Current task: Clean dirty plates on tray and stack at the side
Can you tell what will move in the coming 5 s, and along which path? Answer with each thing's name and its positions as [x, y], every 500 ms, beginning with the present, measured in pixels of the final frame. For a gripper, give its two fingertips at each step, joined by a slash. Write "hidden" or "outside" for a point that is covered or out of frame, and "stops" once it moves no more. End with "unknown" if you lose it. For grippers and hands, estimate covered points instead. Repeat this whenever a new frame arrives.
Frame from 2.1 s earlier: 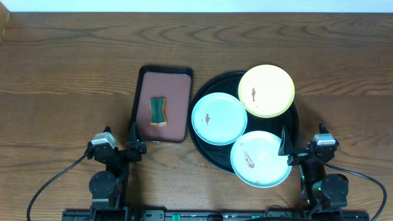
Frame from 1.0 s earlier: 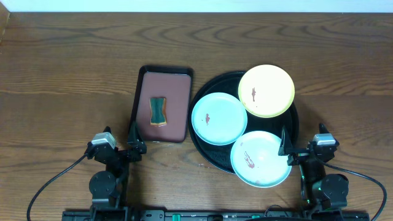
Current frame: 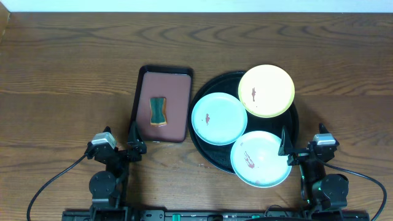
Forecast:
robot's left gripper: [112, 127]/[137, 123] [112, 127]/[137, 123] [112, 127]/[137, 123] [112, 127]/[137, 123] [112, 127]/[137, 123] [112, 127]/[137, 123] [111, 126]/[136, 122] [106, 113]/[134, 112] [118, 100]/[145, 94] [148, 108]/[166, 106] [158, 105]/[163, 105]
robot's right gripper: [285, 127]/[319, 125] [285, 127]/[319, 125] [285, 127]/[319, 125] [285, 127]/[319, 125] [285, 127]/[319, 125] [285, 127]/[319, 125] [286, 125]/[320, 123] [291, 119]/[326, 113] [272, 83]/[304, 80] [250, 92]/[271, 90] [241, 101]/[262, 97]

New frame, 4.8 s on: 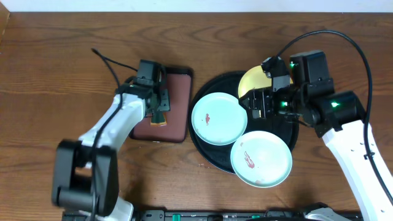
green and orange sponge: [158, 111] [158, 111] [158, 111] [159, 112] [160, 112] [160, 112] [160, 105] [178, 100] [196, 99] [210, 111] [213, 115]
robot's left gripper: [153, 104]/[167, 103] [158, 104]/[163, 104] [148, 108]/[162, 106] [161, 116]/[162, 116] [154, 105]/[167, 103] [159, 116]/[163, 115] [159, 110]/[161, 109] [171, 92]/[173, 92] [203, 100]/[204, 100] [230, 115]/[231, 114] [203, 120]/[204, 120]
robot's right gripper: [241, 101]/[261, 97] [242, 102]/[262, 99] [243, 105]/[263, 102] [244, 99]/[265, 95] [245, 94]/[268, 90] [247, 103]/[270, 101] [249, 108]/[263, 108] [243, 120]/[251, 120] [244, 121]/[244, 121] stops

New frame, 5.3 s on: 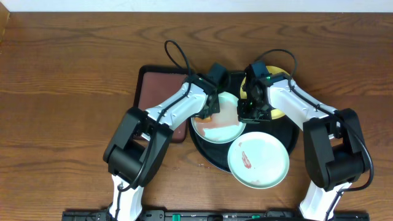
green and orange sponge: [204, 110] [203, 113] [201, 116] [206, 116] [220, 124] [210, 124] [192, 108] [176, 94] [155, 106] stops
light blue plate: [219, 117] [218, 117] [218, 117] [217, 116] [217, 118] [217, 118] [216, 118] [215, 118] [211, 114] [191, 87] [174, 66]
robot's left gripper: [202, 113]/[203, 112] [226, 118]/[227, 117] [203, 130]/[204, 129] [199, 116]/[200, 116] [229, 131]/[230, 130] [209, 129]/[210, 129] [192, 112]/[193, 112] [166, 87]/[168, 86] [149, 105]/[162, 104] [132, 90]/[157, 85] [109, 93]/[137, 87]
robot's right gripper: [244, 122]/[244, 122] [244, 122]/[244, 122] [244, 121]/[244, 121] [244, 122]/[244, 122] [244, 122]/[244, 122] [244, 122]/[244, 122] [242, 122]/[242, 122] [242, 121]/[242, 121] [241, 117]/[241, 117] [241, 79]/[241, 79] [197, 54]/[197, 54]

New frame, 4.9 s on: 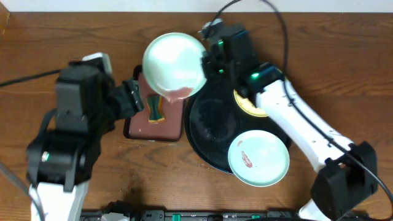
light blue plate: [175, 66] [171, 68] [168, 71] [167, 71] [166, 71] [169, 74] [175, 72] [186, 71] [255, 66] [346, 87] [349, 114]
robot's left gripper: [112, 90]/[140, 84] [107, 101]/[135, 95] [107, 101]/[135, 95] [107, 101]/[135, 95] [106, 102]/[135, 95] [106, 101]/[135, 95] [106, 101]/[135, 95] [107, 99]/[135, 92] [116, 95]/[143, 89] stops
robot's right gripper: [205, 52]/[205, 52] [183, 56]/[183, 56] [180, 55]/[180, 55] [180, 55]/[180, 55] [180, 54]/[180, 54] [181, 60]/[181, 60] [189, 56]/[189, 56] [192, 60]/[192, 60] [287, 53]/[287, 53] [374, 110]/[374, 110] [368, 115]/[374, 126]

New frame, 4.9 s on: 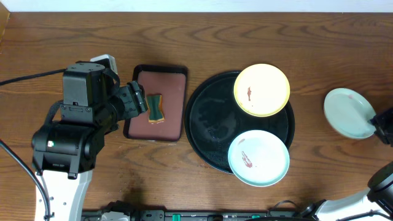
green and orange sponge: [155, 109] [155, 109] [155, 109] [155, 109] [155, 109] [155, 109] [155, 109] [158, 108] [162, 107] [165, 108] [167, 108]
yellow plate: [262, 90] [262, 90] [262, 90] [249, 98] [239, 104] stops
robot's left gripper: [117, 95]/[144, 89] [118, 95]/[145, 89] [123, 94]/[149, 88] [124, 94]/[150, 88] [127, 95]/[152, 89] [134, 97]/[158, 92] [142, 101]/[163, 98] [158, 108]/[159, 108] [156, 97]/[169, 96] [164, 102]/[165, 102] [157, 103]/[170, 101]
robot's right gripper: [370, 122]/[376, 132] [314, 76]/[325, 81] [282, 88]/[296, 88] [279, 98]/[279, 98] [260, 99]/[268, 101] [261, 102]/[265, 101] [264, 103]/[264, 103] stops

